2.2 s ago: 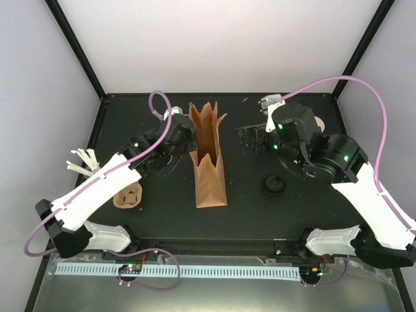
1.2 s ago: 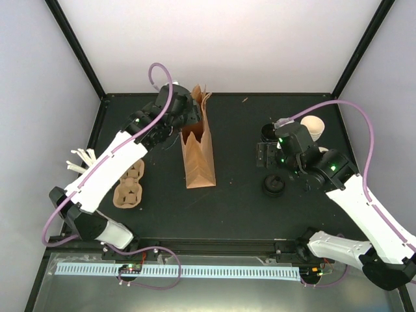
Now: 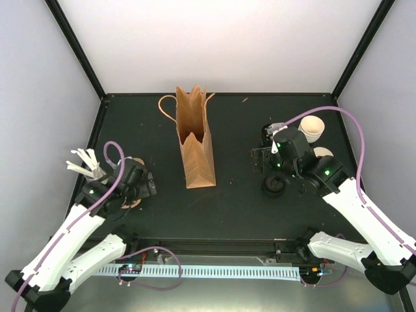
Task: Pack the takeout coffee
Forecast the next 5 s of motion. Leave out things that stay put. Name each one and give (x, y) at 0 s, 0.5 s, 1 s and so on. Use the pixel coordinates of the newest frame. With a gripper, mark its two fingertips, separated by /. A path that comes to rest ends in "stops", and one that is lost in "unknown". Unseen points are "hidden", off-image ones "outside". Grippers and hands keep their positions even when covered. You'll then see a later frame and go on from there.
pulp cup carrier: (129, 183) (130, 184) (132, 184) (147, 188) (170, 199) (180, 210) (191, 210) stops
left gripper: (156, 193)/(151, 173) (156, 190)/(149, 168) (156, 187)/(148, 172) (166, 196)/(161, 182) (184, 211)/(182, 196) (200, 224)/(199, 208) (222, 232)/(228, 217) (225, 231)/(238, 217) (201, 210)/(208, 193) (171, 189)/(170, 174) (173, 188)/(170, 173)
right gripper: (251, 150)/(253, 172) (252, 152)/(255, 174) (251, 153)/(255, 174) (251, 154)/(255, 175) (250, 157)/(254, 177) (249, 161)/(253, 181) (249, 164)/(253, 184) (252, 164)/(256, 185) (240, 184)/(246, 200) (219, 216)/(226, 227) (194, 233)/(208, 244)

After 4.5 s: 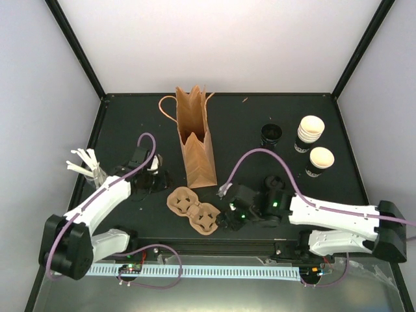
pulp cup carrier: (194, 211) (194, 211) (195, 210) (200, 207) (206, 200) (206, 201) (206, 201) (213, 203) (221, 204) stops
left gripper: (169, 187)/(168, 172) (174, 188)/(170, 174) (172, 189)/(170, 174) (174, 189)/(171, 175) (173, 193)/(172, 179) (176, 195)/(176, 184) (180, 197)/(180, 190) (194, 203)/(193, 198) (201, 208)/(200, 202) (192, 203)/(191, 194) (181, 200)/(180, 186)
right gripper: (217, 218)/(225, 229) (192, 234)/(207, 245) (188, 239)/(204, 248) (209, 233)/(222, 238) (212, 219)/(225, 228) (214, 208)/(226, 221) (216, 196)/(227, 213) (211, 190)/(216, 208) (210, 192)/(214, 210) (210, 195)/(214, 211) (210, 199)/(214, 213)

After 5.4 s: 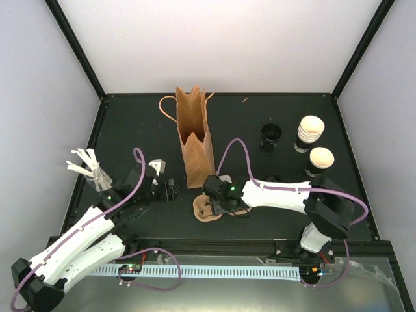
brown paper bag: (196, 138) (196, 138) (196, 138) (196, 138) (196, 138) (196, 138) (196, 138) (193, 139) (187, 140) stops
pulp cup carrier: (222, 205) (222, 204) (225, 196) (232, 179) (241, 152) (245, 156) (247, 205) (248, 207) (248, 207) (246, 203) (242, 195)
left gripper: (177, 198)/(177, 183) (177, 199)/(176, 183) (176, 196)/(175, 181) (175, 191)/(174, 175) (176, 176)/(174, 158) (184, 139)/(181, 122) (189, 127)/(186, 116) (183, 129)/(180, 118) (177, 129)/(175, 119) (174, 131)/(172, 120) (172, 132)/(170, 121)
right gripper: (210, 202)/(214, 215) (211, 204)/(214, 214) (216, 199)/(219, 208) (227, 185)/(230, 195) (239, 158)/(242, 171) (245, 149)/(249, 166) (247, 151)/(253, 175) (239, 179)/(245, 198) (240, 195)/(247, 214) (237, 199)/(243, 216) (231, 191)/(235, 208)

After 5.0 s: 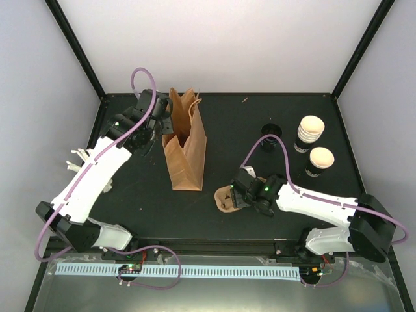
brown paper bag: (185, 141) (185, 141) (185, 141) (185, 141) (185, 141) (185, 141) (185, 141) (178, 143) (161, 147) (166, 154) (179, 160)
pulp cup carrier: (242, 194) (242, 194) (242, 194) (241, 193) (241, 186) (241, 173) (244, 170) (245, 162) (244, 148) (234, 145) (222, 141)
left gripper: (172, 133)/(170, 121) (172, 133)/(170, 121) (172, 133)/(170, 120) (173, 134)/(171, 118) (176, 135)/(174, 117) (176, 136)/(174, 118) (173, 132)/(171, 114) (171, 130)/(171, 114) (170, 131)/(173, 122) (173, 144)/(177, 137) (166, 158)/(170, 151)
right gripper: (231, 190)/(235, 207) (230, 191)/(234, 206) (231, 191)/(235, 205) (232, 190)/(236, 204) (234, 183)/(238, 198) (237, 170)/(241, 187) (241, 169)/(245, 185) (243, 163)/(248, 176) (244, 149)/(249, 158) (234, 144)/(237, 150) (223, 139)/(226, 144)

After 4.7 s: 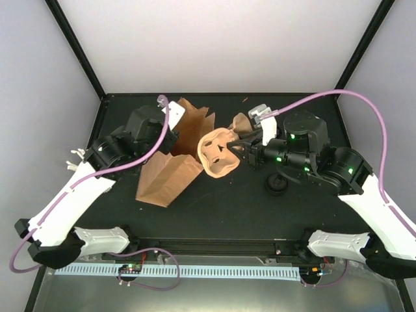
brown paper bag: (175, 155) (182, 164) (170, 157) (169, 160) (165, 157) (162, 153) (160, 145) stops
pulp cup carrier: (228, 146) (218, 138) (223, 142) (222, 145) (221, 144) (220, 142) (219, 142) (218, 142) stops
left gripper: (169, 151)/(174, 143) (163, 163)/(167, 157) (159, 155)/(160, 147) (157, 150)/(157, 134) (151, 141)/(150, 128) (144, 132)/(144, 123) (143, 130)/(143, 122) (141, 128)/(143, 120) (137, 126)/(142, 116) (135, 123)/(140, 115) (137, 124)/(144, 116)
right gripper: (227, 144)/(229, 149) (221, 136)/(223, 140) (227, 140)/(229, 144) (226, 142)/(228, 147) (225, 141)/(227, 145) (225, 139)/(227, 144) (224, 139)/(226, 143) (223, 138)/(225, 142) stops

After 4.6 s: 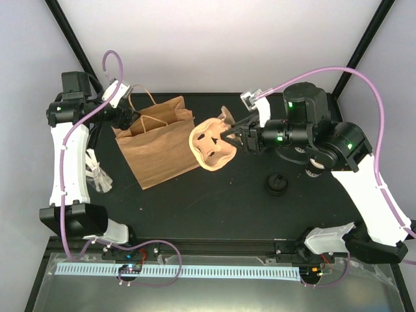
brown paper bag: (158, 143) (162, 142) (166, 141) (180, 149) (197, 170) (200, 171) (198, 170) (199, 168) (204, 167) (207, 164) (209, 165)
pulp cup carrier: (214, 139) (217, 140) (219, 142) (225, 148) (228, 162) (221, 168) (211, 175) (208, 174) (210, 167) stops
left gripper: (134, 123)/(140, 115) (138, 125)/(145, 116) (141, 127)/(151, 117) (151, 142)/(159, 131) (163, 169)/(168, 161) (167, 170)/(172, 162) (167, 168)/(173, 161) (168, 167)/(174, 160) (169, 166)/(175, 158) (172, 164)/(179, 153) (177, 159)/(188, 144)
right gripper: (220, 134)/(222, 138) (224, 135)/(226, 140) (227, 136)/(229, 141) (232, 142)/(234, 146) (235, 156)/(236, 160) (226, 162)/(227, 167) (216, 169)/(217, 173) (214, 169)/(215, 173) (216, 163)/(217, 167) (212, 162)/(214, 167) (208, 167)/(211, 174)

